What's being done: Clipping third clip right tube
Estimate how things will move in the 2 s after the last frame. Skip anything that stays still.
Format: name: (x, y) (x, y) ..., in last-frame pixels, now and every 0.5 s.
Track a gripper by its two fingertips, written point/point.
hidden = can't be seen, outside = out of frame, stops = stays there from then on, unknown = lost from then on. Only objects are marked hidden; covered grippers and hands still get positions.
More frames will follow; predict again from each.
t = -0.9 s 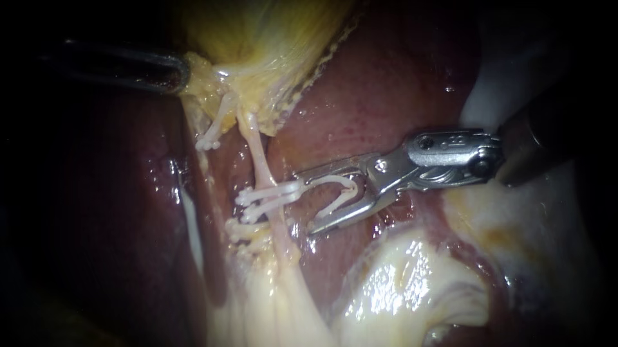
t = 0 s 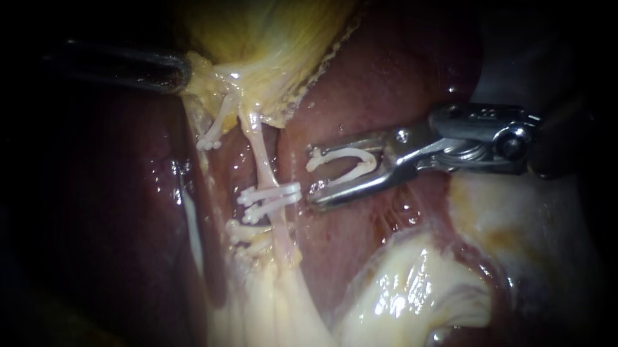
white surgical clip: (342, 169) (326, 148) (289, 150) (263, 152) (249, 153)
right gripper: (308, 149)/(310, 202) (293, 133)/(289, 180) (256, 135)/(252, 177) (230, 140)/(231, 175) (215, 143)/(221, 175)

